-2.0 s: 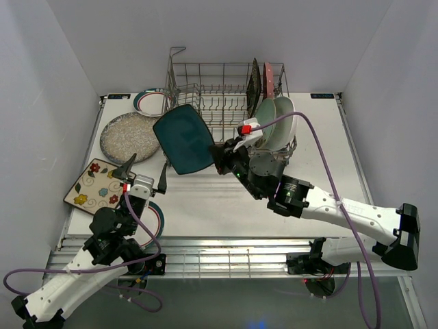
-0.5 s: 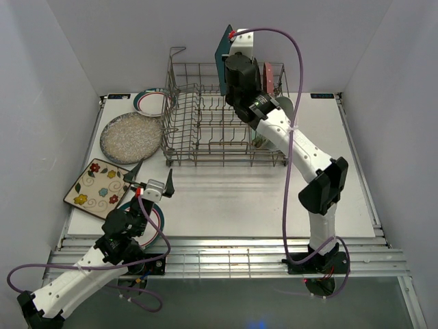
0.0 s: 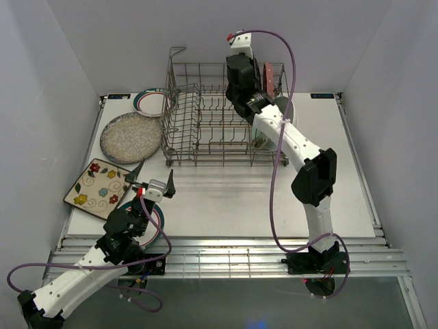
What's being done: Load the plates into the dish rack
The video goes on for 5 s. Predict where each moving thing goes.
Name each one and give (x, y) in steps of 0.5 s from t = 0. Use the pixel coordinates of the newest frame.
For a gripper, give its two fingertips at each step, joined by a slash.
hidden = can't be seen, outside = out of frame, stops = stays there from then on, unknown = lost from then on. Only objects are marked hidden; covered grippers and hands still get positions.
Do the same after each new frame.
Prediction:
dark teal square plate: (246, 68) (242, 74) (242, 78) (242, 79) (240, 81) (239, 83) (238, 87) (240, 86) hidden hidden (242, 87)
robot's right gripper: (249, 62)/(250, 62) (245, 69)/(245, 69) (245, 74)/(245, 74) (244, 75)/(245, 75) (243, 76)/(244, 76) (241, 78)/(241, 78) (239, 85)/(239, 85) (243, 85)/(244, 84) (242, 86)/(248, 86) (240, 77)/(251, 77) (225, 81)/(245, 80)

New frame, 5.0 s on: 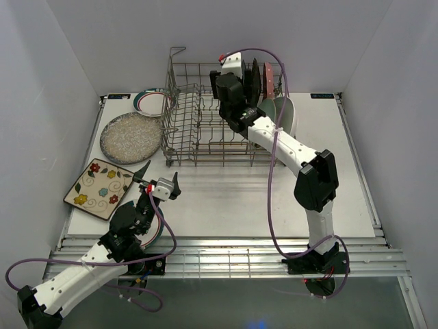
robot's left gripper: (152, 160)/(176, 171) (151, 160)/(176, 171) (150, 161)/(175, 172) (143, 161)/(169, 170) (132, 162)/(160, 169) (130, 162)/(158, 169) stops
robot's right gripper: (224, 83)/(245, 82) (214, 101)/(238, 98) (222, 121)/(247, 117) (213, 145)/(236, 136) (196, 162)/(214, 149) (179, 186)/(194, 173) (176, 198)/(190, 189) (168, 211)/(180, 206) (162, 217)/(173, 214) (156, 217)/(167, 216) (152, 218)/(162, 218)

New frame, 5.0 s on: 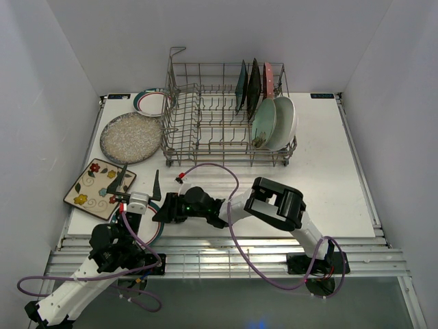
white plate with green and red rim: (137, 223) (136, 223) (147, 217) (157, 211) (170, 199) (185, 182) (199, 165) (209, 138) (218, 107) (227, 78) (231, 65)
robot's right gripper: (152, 219)/(161, 218) (153, 219)/(157, 219) (162, 218)/(163, 218) (175, 210)/(176, 210) (192, 199)/(192, 199) (206, 184)/(206, 184) (222, 170)/(223, 170) (231, 148)/(231, 148) (237, 113)/(238, 113) (242, 85)/(243, 85) (238, 71)/(238, 71)

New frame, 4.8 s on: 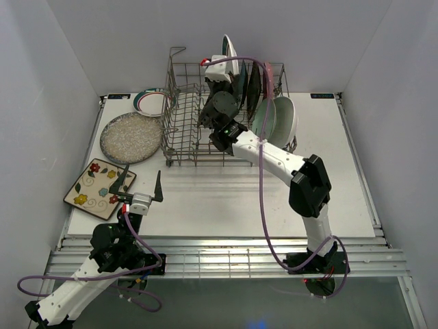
white plate with green and red rim: (229, 64) (233, 68) (232, 73) (231, 78) (228, 81) (232, 78) (233, 77) (231, 79) (230, 83) (229, 84) (229, 90)
robot's right gripper: (238, 74)/(239, 74) (240, 73)/(241, 73) (237, 78)/(237, 78) (237, 80)/(238, 80) (235, 84)/(235, 84) (239, 82)/(239, 82) (240, 81)/(240, 81) (236, 85)/(236, 85) (233, 87)/(234, 87) (229, 90)/(232, 90) (229, 94)/(240, 95)

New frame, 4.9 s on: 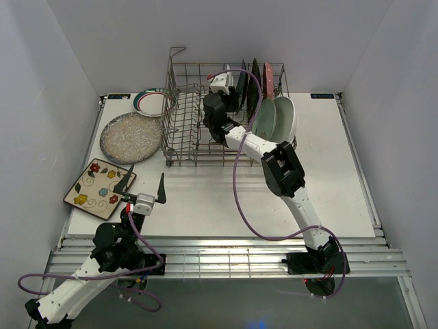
white plate with green and red rim: (229, 89) (229, 95) (229, 101) stops
robot's right gripper: (228, 93)/(238, 94) (230, 100)/(246, 100) (229, 95)/(250, 95) (232, 110)/(247, 109) (224, 112)/(224, 112) (220, 114)/(220, 114) (225, 110)/(225, 110) (226, 97)/(226, 97) (223, 93)/(226, 93) (219, 96)/(229, 95) (223, 109)/(235, 108)

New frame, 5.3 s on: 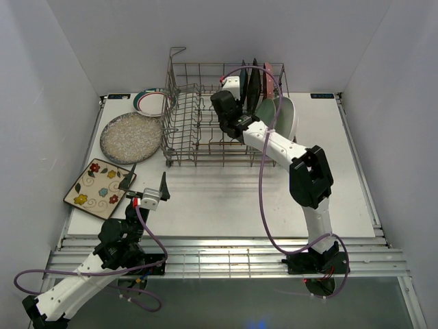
white plate with green and red rim: (229, 102) (228, 101) (228, 99) (227, 99) (228, 98) (229, 97) (231, 96) (231, 94) stops
robot's right gripper: (227, 111)/(236, 111) (231, 113)/(235, 113) (232, 109)/(234, 110) (233, 109)/(234, 109) (235, 105)/(235, 105) (237, 101)/(238, 101) (236, 97)/(240, 98) (237, 99)/(238, 99) (237, 90)/(238, 90) (238, 85)/(238, 85) (236, 85)/(237, 85)

